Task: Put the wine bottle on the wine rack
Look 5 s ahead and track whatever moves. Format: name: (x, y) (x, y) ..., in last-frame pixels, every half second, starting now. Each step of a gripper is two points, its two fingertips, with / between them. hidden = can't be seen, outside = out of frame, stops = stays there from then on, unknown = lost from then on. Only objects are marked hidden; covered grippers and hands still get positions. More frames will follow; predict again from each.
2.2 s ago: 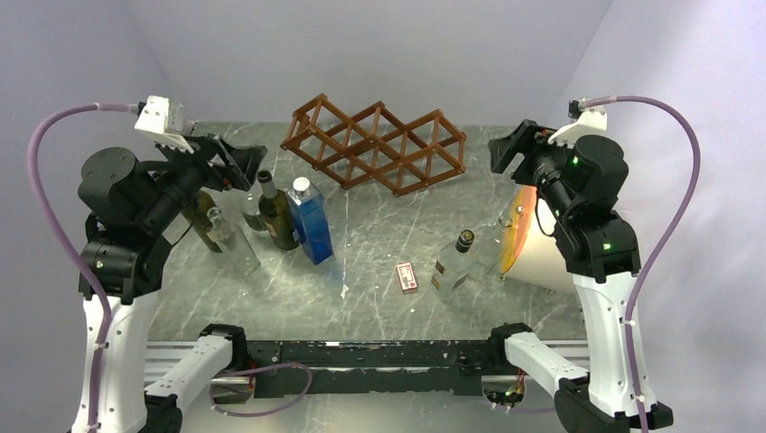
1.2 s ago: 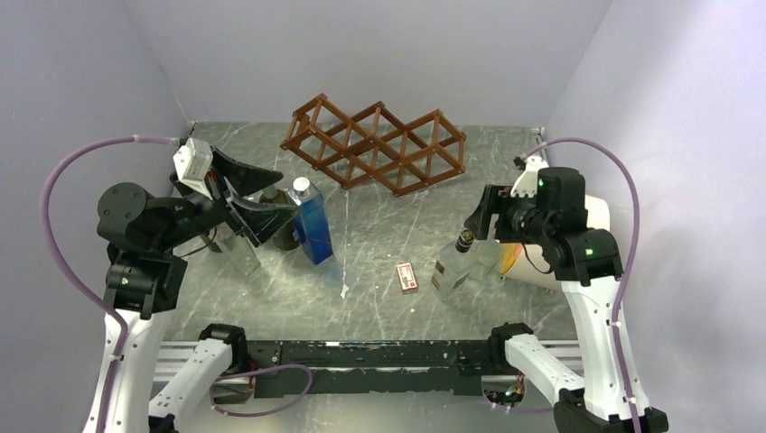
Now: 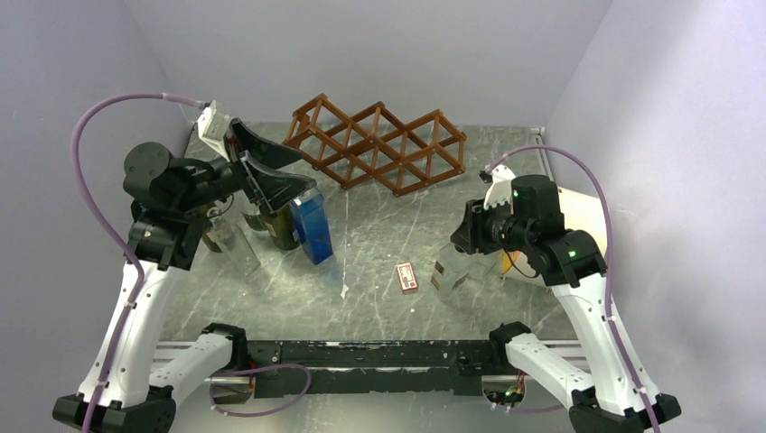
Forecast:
clear square bottle with black cap: (452, 264) (448, 256) (444, 239) (442, 227) (440, 223) (439, 221) (448, 219) (442, 209) (433, 199) (430, 196) (428, 193)
robot's left gripper: (304, 155)/(315, 180) (330, 159)/(339, 187) (402, 205)/(408, 241) (424, 222)/(436, 254) (429, 225)/(440, 255) (432, 222)/(440, 246) (435, 200)/(435, 226) (434, 181)/(431, 201) (429, 176)/(425, 196) (424, 175)/(420, 195) (425, 172)/(421, 192)
robot's right gripper: (453, 237)/(465, 233) (450, 223)/(460, 219) (448, 198)/(459, 195) (451, 188)/(462, 186) (454, 178)/(465, 177) (450, 179)/(472, 177) (471, 160)/(507, 158) (444, 203)/(475, 196) (438, 214)/(463, 208) (432, 210)/(457, 204) (429, 210)/(459, 202)

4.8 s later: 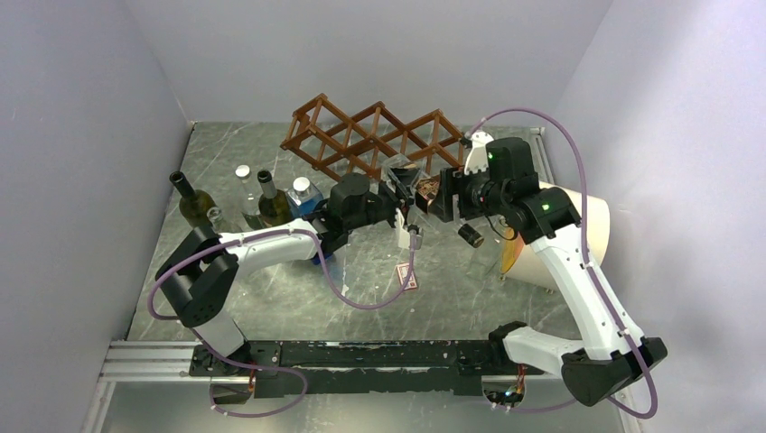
clear square bottle with black cap: (427, 194) (431, 190) (433, 188) (445, 182) (431, 200) (406, 211) (408, 210) (410, 206) (410, 201) (407, 192) (406, 181)
robot's left gripper: (423, 174)/(419, 194) (427, 167)/(424, 188) (427, 163)/(425, 190) (392, 140)/(410, 178) (351, 134)/(385, 165) (320, 156)/(356, 181) (310, 163)/(347, 189) (314, 167)/(350, 193) stops
robot's right gripper: (432, 208)/(456, 202) (429, 211)/(456, 203) (431, 209)/(458, 202) (441, 200)/(469, 198) (428, 218)/(454, 215) (400, 231)/(427, 226) (403, 225)/(429, 225) (400, 217)/(426, 220) (398, 210)/(422, 214) (389, 197)/(412, 205) (390, 185)/(411, 193)

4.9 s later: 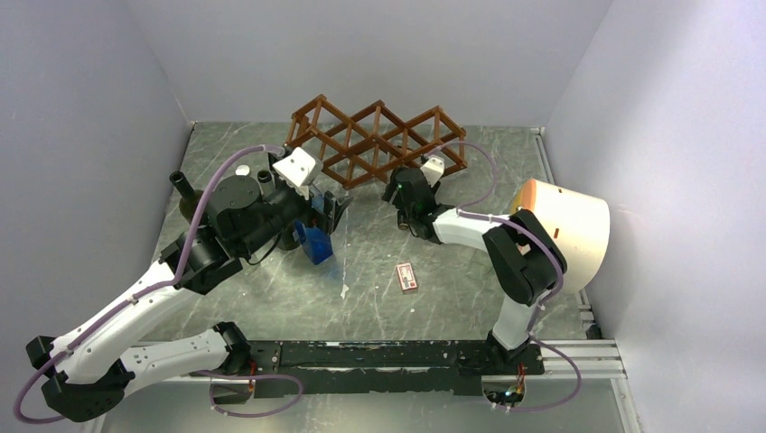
clear square bottle with black cap: (406, 182) (405, 175) (405, 169) (405, 167) stops
robot's left gripper: (317, 169)/(351, 196) (318, 169)/(351, 197) (318, 169)/(352, 197) (319, 169)/(352, 197) (320, 170)/(353, 198) (321, 170)/(354, 198) (321, 171)/(354, 198) (316, 166)/(351, 192) (267, 142)/(310, 163) (202, 128)/(253, 139) (198, 133)/(251, 143)
robot's right gripper: (389, 186)/(411, 195) (391, 180)/(411, 190) (390, 175)/(412, 185) (391, 160)/(420, 171) (394, 185)/(423, 192) (396, 193)/(411, 196) (399, 187)/(412, 190) (397, 177)/(421, 179) (342, 191)/(366, 179) (293, 208)/(324, 191) (294, 213)/(317, 198)

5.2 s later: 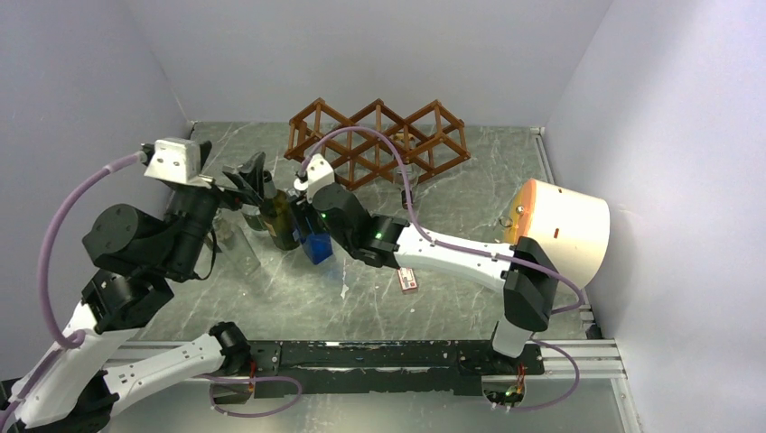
blue square bottle: (311, 222) (351, 213) (373, 206) (371, 210) (374, 210) (380, 199) (384, 178) (382, 165) (375, 166) (370, 170) (370, 172)
robot's left gripper: (214, 140)/(264, 150) (284, 181)/(323, 198) (343, 214)/(369, 240) (356, 206)/(376, 236) (370, 214)/(379, 237) (371, 197)/(380, 223) (369, 154)/(377, 181) (367, 140)/(368, 163) (371, 148)/(366, 167) (372, 159)/(366, 175) (371, 159)/(366, 176)
robot's right gripper: (296, 210)/(318, 197) (340, 197)/(364, 186) (366, 188)/(391, 179) (370, 192)/(394, 183) (373, 197)/(396, 188) (384, 194)/(417, 182) (419, 174)/(453, 164) (420, 170)/(457, 157) (399, 194)/(436, 173) (382, 209)/(415, 187) (387, 213)/(410, 199)

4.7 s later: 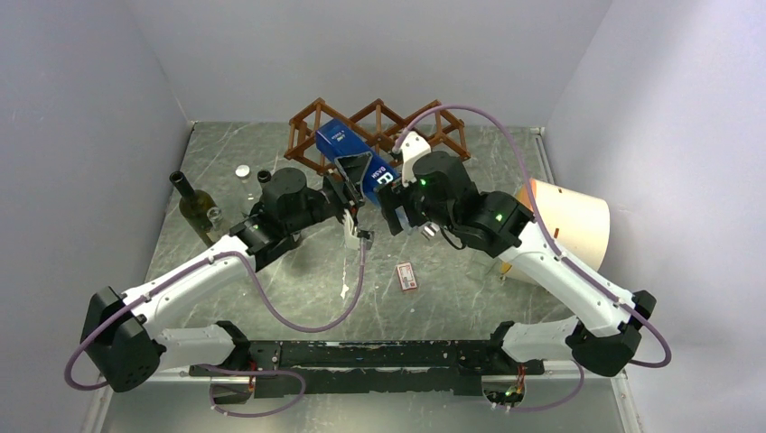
blue square bottle: (370, 171) (370, 174) (393, 162) (409, 165) (391, 194) (374, 213) (366, 208) (362, 204) (358, 199) (354, 188) (349, 176)
robot's left gripper: (372, 157)/(367, 174) (371, 159)/(366, 178) (369, 143)/(369, 174) (356, 117)/(377, 153) (311, 128)/(350, 148) (288, 170)/(326, 181) (290, 175)/(328, 186) stops
robot's right gripper: (384, 211)/(417, 191) (386, 213)/(408, 200) (398, 202)/(422, 192) (414, 201)/(439, 195) (397, 227)/(420, 219) (374, 241)/(396, 236) (365, 235)/(386, 233) (358, 230)/(379, 230) (352, 223)/(371, 226) (343, 210)/(363, 213) (338, 200)/(357, 205)

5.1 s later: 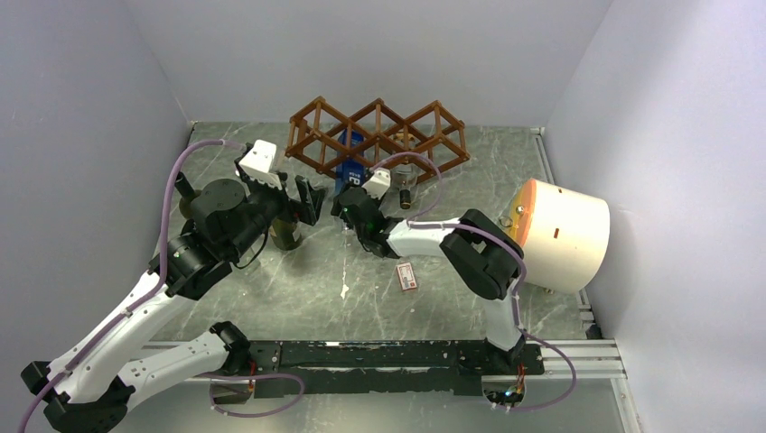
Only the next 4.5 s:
blue square bottle: (349, 175) (349, 169) (349, 162) stops
clear unlabelled glass bottle: (487, 251) (487, 251) (487, 251) (487, 251) (487, 251) (487, 251) (487, 251) (487, 251) (484, 249) (450, 234)
robot's left gripper: (288, 174)/(326, 188) (288, 174)/(326, 188) (286, 175)/(324, 188) (283, 175)/(322, 189) (278, 174)/(318, 187) (278, 173)/(317, 186) (295, 174)/(332, 187) (306, 172)/(340, 186) (318, 174)/(351, 189) (347, 201)/(371, 224)
robot's right gripper: (338, 197)/(357, 202) (338, 188)/(357, 194) (338, 182)/(357, 188) (331, 166)/(358, 173) (339, 142)/(367, 150) (402, 158)/(434, 164) (474, 182)/(507, 193) (496, 206)/(523, 220) (495, 214)/(505, 218) (456, 197)/(468, 197)

